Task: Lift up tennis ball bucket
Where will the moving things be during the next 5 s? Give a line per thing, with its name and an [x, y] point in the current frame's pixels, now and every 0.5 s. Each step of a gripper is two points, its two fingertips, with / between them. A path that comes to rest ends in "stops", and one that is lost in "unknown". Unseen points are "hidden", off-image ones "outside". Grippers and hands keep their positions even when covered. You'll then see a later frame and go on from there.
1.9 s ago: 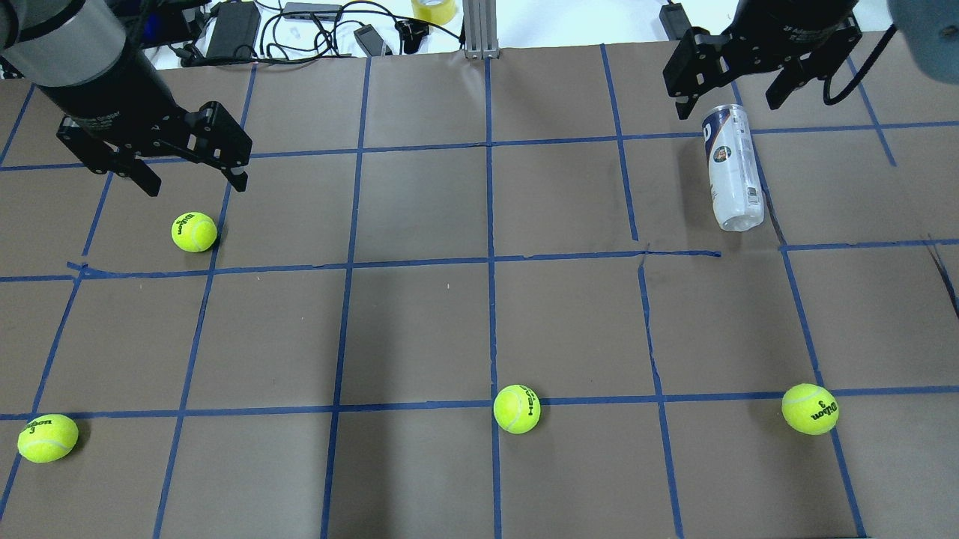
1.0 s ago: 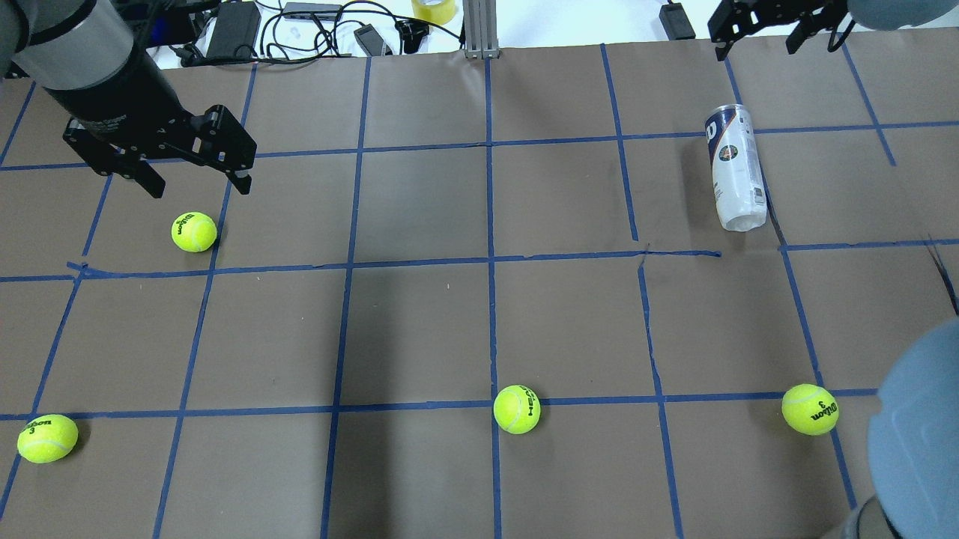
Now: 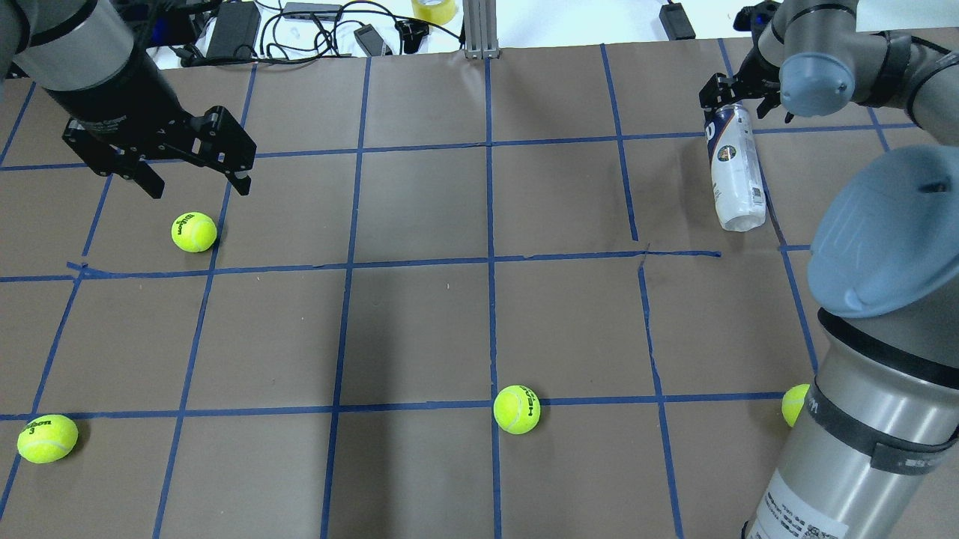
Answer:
white tennis ball can: [734, 166] [735, 165] [732, 158] [648, 173] [564, 188] [481, 202] [478, 216] [476, 229] [474, 240] stops
robot's left gripper: [163, 192]/[243, 188] [162, 192]/[242, 189] [161, 192]/[242, 189] [161, 192]/[241, 189] [144, 181]/[225, 178] [131, 178]/[212, 174] [129, 178]/[210, 174] [125, 176]/[207, 172] [125, 175]/[207, 171] [137, 174]/[216, 169] [224, 169]/[286, 153]
robot's right gripper: [712, 112]/[761, 111] [704, 123]/[750, 122] [702, 110]/[743, 108] [580, 107]/[620, 88] [450, 172]/[467, 130] [417, 226]/[414, 182] [418, 246]/[414, 204] [417, 256]/[417, 213] [414, 259]/[415, 210] [443, 222]/[451, 173] [542, 173]/[564, 126]

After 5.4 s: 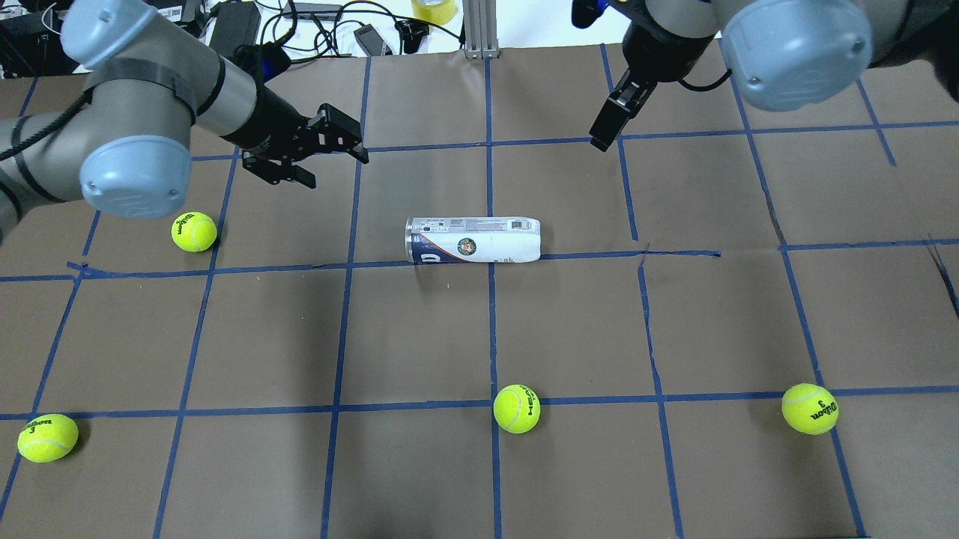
white tennis ball can: [474, 240] [474, 240] [474, 240] [474, 240] [480, 239] [477, 223] [445, 188] [408, 174] [382, 165] [388, 170] [390, 167]
robot's left gripper: [312, 181]/[361, 158] [368, 199]/[409, 174] [402, 225]/[443, 202] [419, 236]/[459, 213] [441, 237]/[464, 221] [445, 175]/[449, 171] [393, 102]/[395, 100] [376, 106]/[378, 106] [397, 133]/[399, 133] [403, 135]/[405, 136] [405, 136]/[412, 137]
robot's right gripper: [597, 146]/[633, 101] [613, 135]/[672, 104] [626, 125]/[694, 99] [675, 125]/[755, 102] [673, 144]/[756, 127] stops

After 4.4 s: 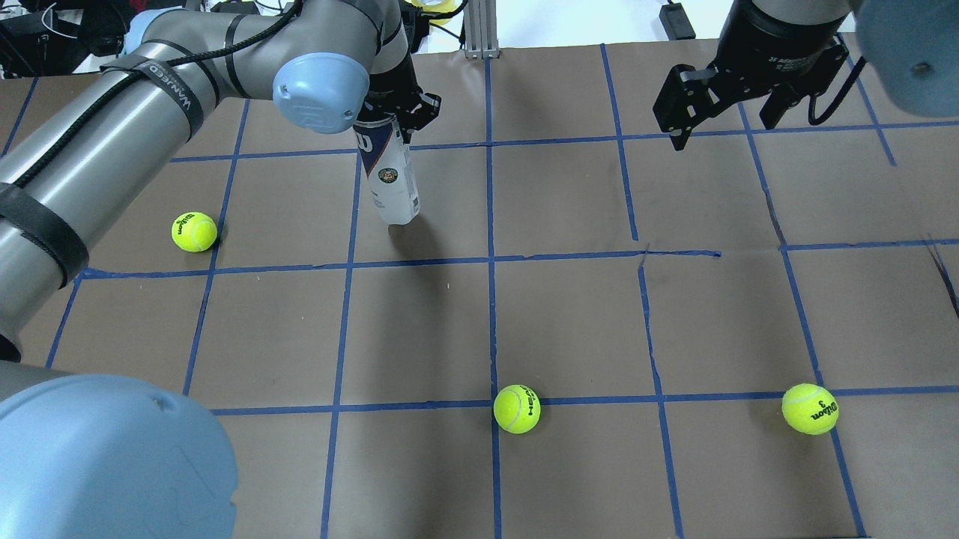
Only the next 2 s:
robot's left gripper: [403, 136]/[404, 136] [406, 136]/[409, 137] [387, 126]/[434, 127] [352, 110]/[417, 109] [268, 109]/[341, 103]

